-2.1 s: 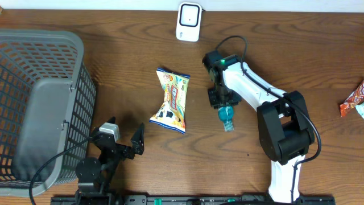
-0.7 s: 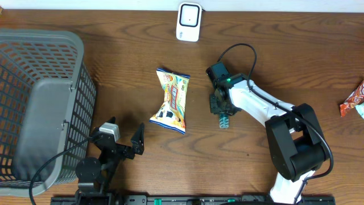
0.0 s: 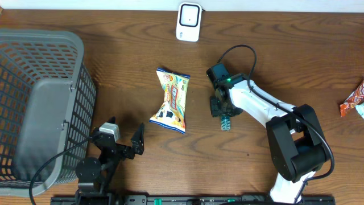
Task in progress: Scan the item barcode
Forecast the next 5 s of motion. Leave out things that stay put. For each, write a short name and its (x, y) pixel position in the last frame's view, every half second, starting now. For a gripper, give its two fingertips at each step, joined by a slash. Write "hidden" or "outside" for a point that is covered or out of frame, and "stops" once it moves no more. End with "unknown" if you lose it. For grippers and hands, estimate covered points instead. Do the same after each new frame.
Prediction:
teal mouthwash bottle: (224, 108) (224, 108) (224, 109) (211, 111) (195, 115) (196, 103) (204, 98) (209, 100) (211, 102) (209, 101) (203, 97)
yellow snack bag with blue edges: (172, 101) (172, 101) (172, 101) (169, 102) (163, 103) stops
robot's right gripper: (217, 116)/(230, 114) (210, 117)/(235, 116) (220, 118)/(227, 118) (207, 115)/(214, 114) (190, 128)/(195, 126) (192, 115)/(196, 112) (202, 101)/(212, 97) (207, 108)/(219, 105) (206, 111)/(219, 108) (209, 111)/(216, 110) (201, 107)/(207, 106)

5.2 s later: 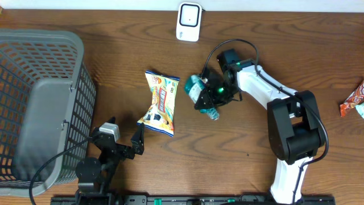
teal mouthwash bottle: (201, 96) (197, 95) (195, 103) (195, 108) (188, 96) (186, 85) (184, 73) (185, 51) (187, 27) (188, 12) (190, 12)
robot's right gripper: (197, 107)/(202, 106) (193, 103)/(196, 101) (195, 113)/(200, 109) (194, 118)/(200, 115) (184, 107)/(189, 106) (184, 97)/(185, 95) (184, 87)/(184, 84) (187, 56)/(192, 50) (191, 16)/(197, 10) (196, 15)/(200, 8) (197, 10)/(200, 4)

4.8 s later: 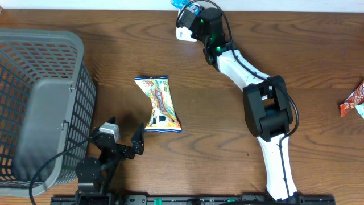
teal mouthwash bottle: (188, 10) (193, 15) hidden hidden (348, 74) hidden (356, 80) stops
yellow snack bag with blue edges: (160, 104) (160, 104) (160, 104) (160, 104) (160, 104) (160, 104) (161, 105) (166, 105) (188, 101) (212, 96) (218, 118)
robot's right gripper: (196, 14)/(200, 7) (205, 21)/(209, 14) (298, 12)/(306, 7) (327, 66)/(336, 64) (340, 74)/outside (256, 24)/(285, 25) (153, 90)/(177, 81) (161, 115)/(171, 109) (188, 109)/(188, 109) (209, 99)/(209, 99) (214, 139)/(214, 139)

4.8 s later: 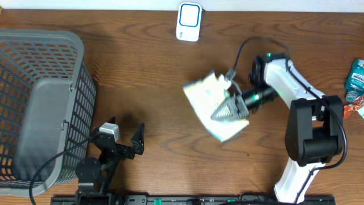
yellow snack bag with blue edges: (217, 107) (220, 136) (218, 133) (210, 117) (210, 91) (204, 83) (196, 87) (197, 83) (204, 74) (209, 57) (212, 35)
robot's right gripper: (212, 120)/(212, 120) (216, 147)/(216, 146) (214, 144)/(213, 144) (207, 125)/(207, 125) (206, 99)/(207, 98) (201, 88)/(201, 88) (191, 99)/(192, 98) (195, 93)/(195, 93) (198, 90)/(198, 90) (224, 54)/(225, 54) (219, 24)/(219, 23)

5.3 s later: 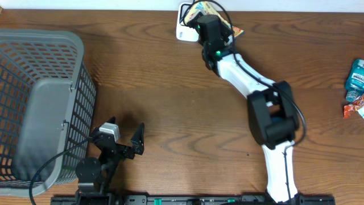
yellow snack bag with blue edges: (214, 22) (250, 29) (285, 35) (323, 59) (333, 77) (334, 80) hidden hidden (334, 80) stops
robot's right gripper: (217, 22)/(217, 22) (212, 13)/(213, 13) (254, 26)/(255, 26) (335, 69)/(336, 69) (324, 61)/(350, 73) (303, 5)/(333, 22) (254, 11)/(290, 19) (237, 37)/(276, 40) (287, 95)/(327, 102) (302, 140)/(339, 150) (309, 153)/(341, 164)

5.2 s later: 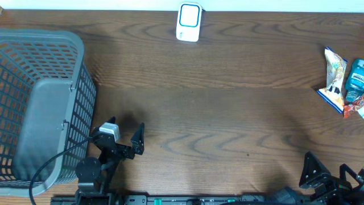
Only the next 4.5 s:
robot's right gripper: (309, 152)/(340, 163) (308, 151)/(339, 161) (308, 150)/(339, 161) (311, 150)/(342, 161) (323, 161)/(355, 172) (362, 174)/outside outside outside outside outside

